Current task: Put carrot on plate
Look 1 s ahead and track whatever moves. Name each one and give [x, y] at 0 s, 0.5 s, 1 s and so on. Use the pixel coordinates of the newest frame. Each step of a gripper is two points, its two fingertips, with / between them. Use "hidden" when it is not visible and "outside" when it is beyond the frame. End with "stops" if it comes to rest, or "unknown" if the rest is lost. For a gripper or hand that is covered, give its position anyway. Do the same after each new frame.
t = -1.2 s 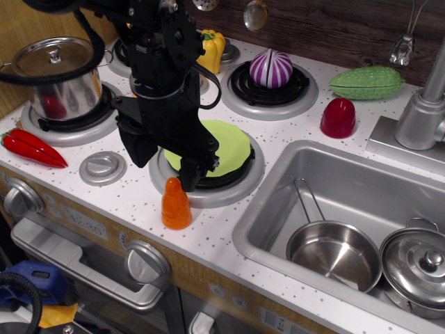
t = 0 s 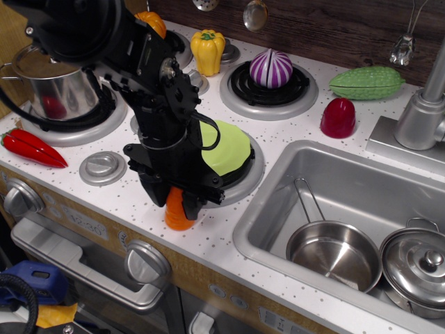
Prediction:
orange toy carrot: [178, 207] [173, 175] [185, 132]
black robot gripper: [161, 205]/[191, 219] [156, 172]/[184, 185] [170, 128]/[195, 141]

